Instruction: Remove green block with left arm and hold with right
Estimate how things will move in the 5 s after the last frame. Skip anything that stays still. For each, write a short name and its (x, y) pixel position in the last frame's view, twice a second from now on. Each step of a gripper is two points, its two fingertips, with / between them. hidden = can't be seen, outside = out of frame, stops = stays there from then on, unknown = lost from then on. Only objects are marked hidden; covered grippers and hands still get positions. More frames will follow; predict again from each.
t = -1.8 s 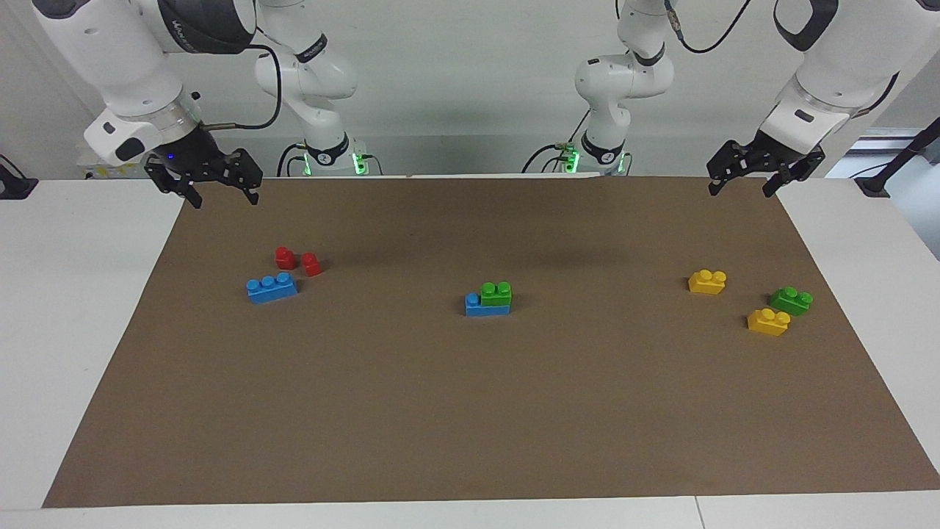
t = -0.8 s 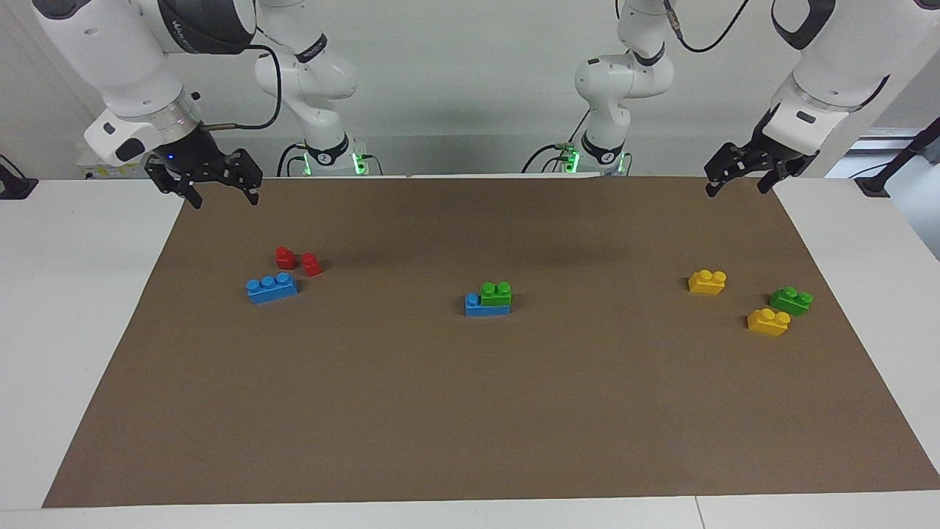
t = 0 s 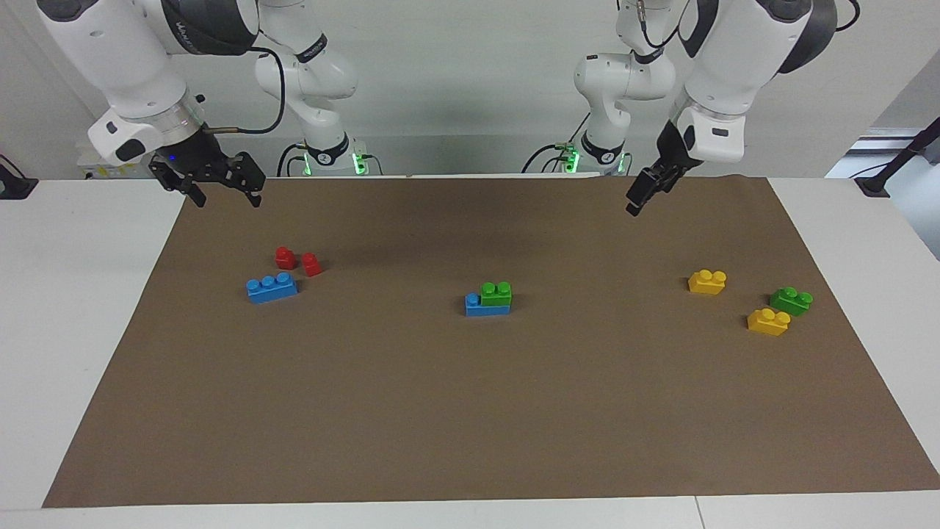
robot's left gripper: (635, 211)/(664, 190) (581, 223)/(595, 195) (563, 231)/(570, 201) (523, 250)/(525, 218) (511, 274)/(506, 242) (512, 295)/(502, 263) (509, 308)/(500, 276) stops
robot's right gripper: (206, 203)/(257, 203) (259, 215)/(302, 228) (317, 234)/(351, 253) (365, 251)/(391, 274) (398, 249)/(417, 276) (411, 254)/(421, 286) (434, 268)/(438, 302) (446, 278)/(449, 312) (457, 281)/(461, 315) (467, 286)/(472, 318) (467, 291)/(471, 320)

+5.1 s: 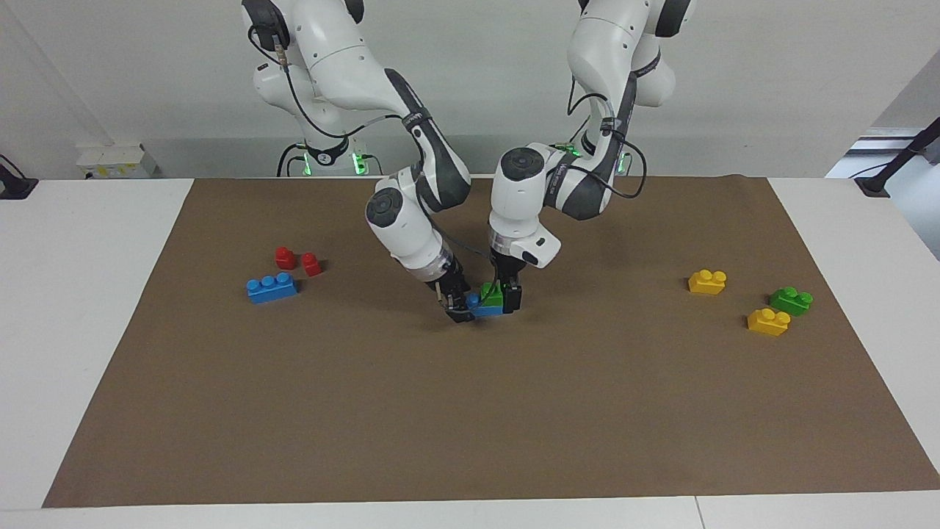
green block: (496, 294) (496, 294) (496, 294) (501, 291) (527, 277) (591, 286) (651, 294) (686, 301) (698, 313) (698, 323) (700, 328)
long blue block: (488, 306) (488, 306) (488, 306) (489, 306) (489, 306) (468, 310) (371, 312) (321, 313) (305, 320) (315, 325) (321, 327)
robot's left gripper: (508, 313)/(500, 281) (508, 313)/(500, 281) (506, 308)/(502, 291) (505, 306)/(502, 294) (534, 288)/(529, 276) (599, 298)/(596, 285) (663, 306)/(661, 293) (699, 313)/(699, 301) (707, 328)/(708, 317) (707, 336)/(708, 324) (706, 343)/(708, 328)
robot's right gripper: (468, 292)/(471, 319) (471, 301)/(472, 313) (471, 301)/(473, 313) (472, 302)/(473, 314) (472, 302)/(473, 314) (458, 306)/(459, 319) (360, 310)/(360, 324) (282, 307)/(281, 320) (291, 319)/(290, 333) (298, 324)/(297, 338) (304, 318)/(304, 342)

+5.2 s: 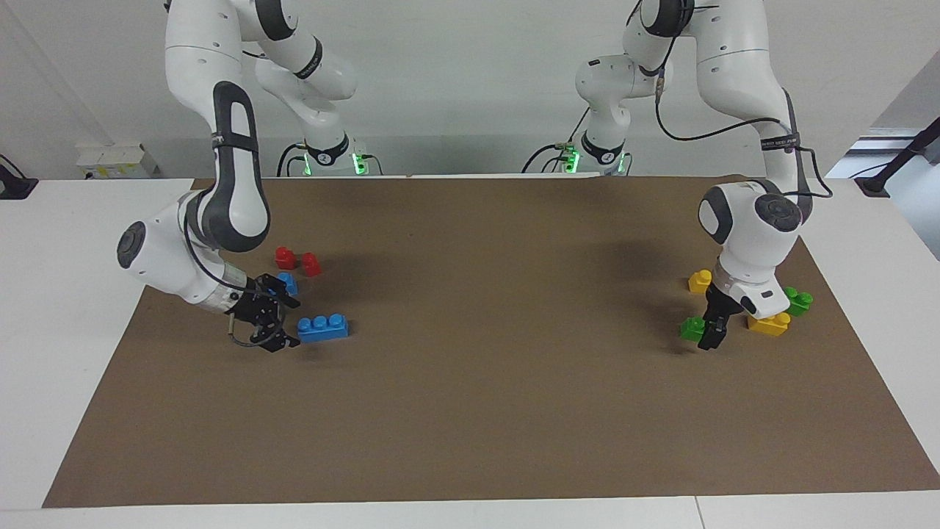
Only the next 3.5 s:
robot's left gripper: (706, 347)/(710, 323) (710, 347)/(716, 317) (716, 318)/(737, 292) (710, 287)/(742, 267) (710, 233)/(751, 219) (715, 197)/(764, 194) (713, 196)/(758, 189) (715, 189)/(761, 184)
robot's right gripper: (298, 309)/(298, 343) (263, 283)/(273, 316) (234, 236)/(268, 255) (229, 198)/(274, 207) (212, 206)/(262, 211) (210, 205)/(260, 210) (209, 207)/(259, 211) (205, 212)/(256, 216)

